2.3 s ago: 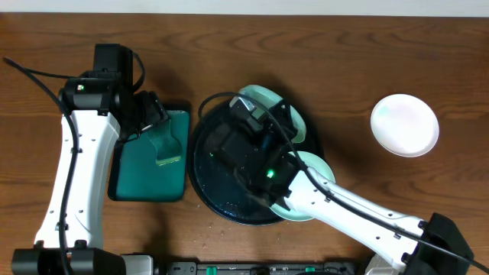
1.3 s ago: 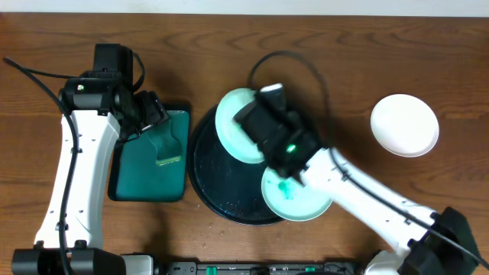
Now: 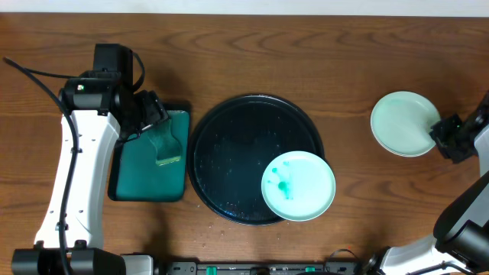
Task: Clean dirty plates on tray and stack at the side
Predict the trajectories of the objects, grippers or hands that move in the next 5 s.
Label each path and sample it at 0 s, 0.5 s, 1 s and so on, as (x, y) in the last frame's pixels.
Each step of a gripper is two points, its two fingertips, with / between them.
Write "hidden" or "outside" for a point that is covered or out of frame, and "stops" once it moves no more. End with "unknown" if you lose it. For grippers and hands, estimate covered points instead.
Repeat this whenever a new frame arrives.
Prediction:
mint green plate: (298, 186) (298, 186) (298, 186) (295, 183) (279, 169) (269, 158) (266, 152) stops
green and yellow sponge: (164, 144) (164, 144) (164, 144) (164, 144) (164, 144) (164, 144) (164, 144) (164, 144) (166, 134) (210, 139) (244, 153)
left gripper: (127, 141)/(168, 121) (127, 141)/(168, 120) (127, 141)/(169, 120) (128, 141)/(169, 120) (128, 141)/(169, 120) (132, 142)/(170, 125) (143, 147)/(172, 137) (153, 147)/(169, 143) (157, 135)/(169, 132) (204, 138)/(215, 137) (238, 150)/(250, 150)
right gripper: (432, 136)/(431, 131) (393, 151)/(393, 146) (354, 167)/(355, 161) (321, 177)/(322, 172) (309, 170)/(310, 165) (300, 162)/(301, 156) (296, 156)/(297, 151) stops

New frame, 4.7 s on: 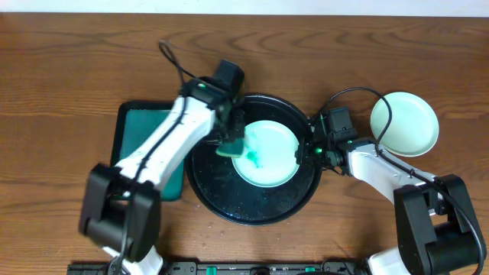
mint green plate: (265, 154) (265, 154) (265, 155) (263, 155) (258, 153) (255, 155) stops
green and yellow sponge: (231, 142) (257, 156) (277, 161) (266, 159) (237, 153) (231, 152) (227, 152) (228, 157) (231, 159) (200, 156) (147, 151)
left gripper: (225, 141)/(237, 141) (250, 154)/(262, 154) (269, 159)/(281, 161) (259, 157)/(271, 158) (230, 150)/(243, 149) (227, 150)/(239, 150) (219, 140)/(231, 139) (220, 149)/(232, 149) (223, 156)/(234, 156) (192, 153)/(203, 150) (139, 149)/(150, 144)
right gripper: (296, 157)/(296, 152) (295, 158)/(295, 153) (294, 159)/(295, 154) (292, 159)/(293, 154) (288, 160)/(289, 155) stops

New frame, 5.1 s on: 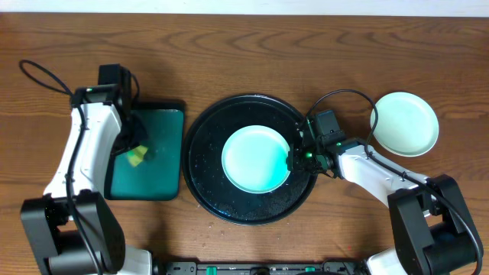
mint green plate: (256, 159) (256, 159) (256, 160) (256, 160) (259, 161) (279, 168) (273, 163) (244, 147) (251, 136) (258, 125) (261, 125)
green and yellow sponge: (136, 150) (131, 166) (138, 163) (144, 160) stops
left gripper: (128, 148)/(139, 143) (124, 163)/(135, 158) (132, 158)/(149, 152) (139, 153)/(173, 142) (137, 146)/(179, 131) stops
right gripper: (287, 162)/(287, 157) (287, 162)/(287, 157) (287, 162)/(287, 157) (287, 162)/(287, 157) (289, 159)/(290, 153) (302, 157)/(302, 152) (297, 150)/(296, 144) (276, 137)/(275, 131) (270, 129)/(274, 121) (265, 121)/(273, 111) (265, 122)/(273, 111)

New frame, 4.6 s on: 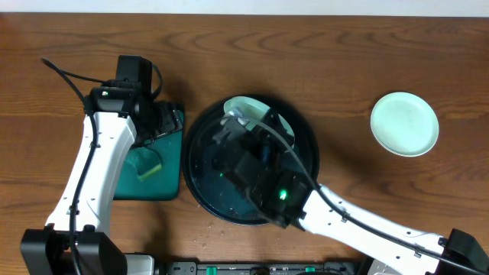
mint green plate: (259, 123) (262, 125) (264, 128) (260, 147) (339, 106) (379, 118) (410, 127) (406, 124) stops
right gripper: (264, 120)/(273, 109) (266, 122)/(273, 112) (267, 125)/(273, 114) (251, 145)/(255, 137) (364, 119)/(364, 114) (400, 133)/(399, 128) (429, 142)/(427, 137) (421, 131)/(419, 120) (378, 138)/(393, 117) (346, 162)/(392, 143) (346, 167)/(399, 138)

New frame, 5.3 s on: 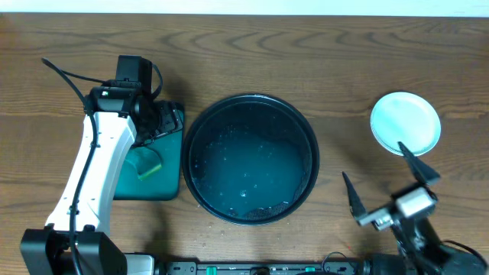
left gripper: (138, 146)/(180, 129) (138, 146)/(180, 129) (138, 146)/(180, 129) (138, 146)/(180, 129) (138, 146)/(180, 129) (136, 143)/(180, 127) (121, 123)/(174, 116) (93, 88)/(159, 86) (65, 84)/(132, 85) (72, 121)/(131, 123) (95, 144)/(146, 145)
right gripper: (342, 171)/(398, 141) (330, 167)/(378, 142) (332, 162)/(378, 145) (335, 161)/(378, 150) stops

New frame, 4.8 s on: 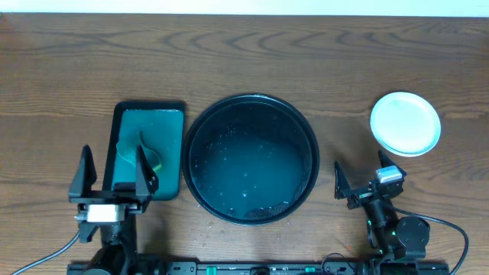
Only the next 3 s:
left gripper: (86, 145)/(140, 145) (109, 143)/(155, 144) (129, 154)/(167, 154) stops

